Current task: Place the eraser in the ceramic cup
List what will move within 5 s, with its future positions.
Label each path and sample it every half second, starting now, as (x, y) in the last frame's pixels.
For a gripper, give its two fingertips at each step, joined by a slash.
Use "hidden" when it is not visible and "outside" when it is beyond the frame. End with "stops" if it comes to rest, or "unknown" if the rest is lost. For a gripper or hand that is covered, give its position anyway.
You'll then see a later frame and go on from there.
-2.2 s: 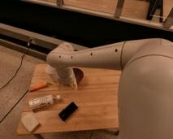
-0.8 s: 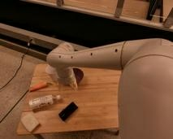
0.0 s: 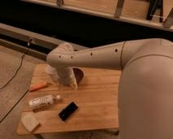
robot's right gripper: (60, 92)/(77, 90) (60, 92)/(77, 90) (60, 92)/(77, 90) (50, 105)/(67, 98) (34, 130)/(50, 115) outside/(36, 126) outside/(28, 124) (11, 137)/(27, 119) (9, 131)/(24, 114) (15, 121)/(29, 106) (17, 123)/(32, 108)

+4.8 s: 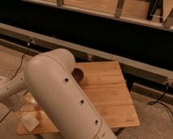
white block eraser: (30, 123) (30, 123) (30, 123) (30, 123) (30, 123) (29, 123) (29, 123) (28, 123) (28, 123) (20, 119) (12, 112)
robot's right gripper: (18, 121)/(32, 106) (16, 128)/(31, 112) (18, 133)/(32, 116) (16, 135)/(31, 119) (18, 133)/(33, 117) (16, 133)/(31, 117) (15, 133)/(29, 117) (15, 132)/(27, 117) (20, 127)/(22, 123) (18, 123)/(19, 122) (3, 110)/(5, 109)

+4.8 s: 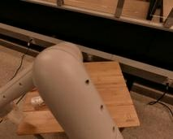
white block eraser: (15, 116) (7, 107) (9, 98) (13, 90) (19, 80) (26, 71) (34, 65) (40, 63) (46, 64) (50, 65) (49, 67)
robot's right gripper: (8, 117)/(10, 116) (7, 102)/(9, 101) (12, 94)/(14, 92) (8, 84)/(9, 83) (12, 75)/(13, 74) (20, 67)/(21, 66) (29, 61)/(31, 61) (35, 59)/(36, 59) (42, 59)/(43, 59) (46, 60)/(47, 60) (45, 65)/(46, 64)

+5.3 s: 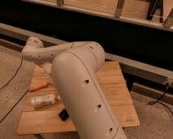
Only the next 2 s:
robot's right gripper: (44, 65)/(45, 65) (46, 64)/(47, 63) (45, 64)/(46, 63) (44, 61)/(45, 60) (45, 61)/(46, 60)

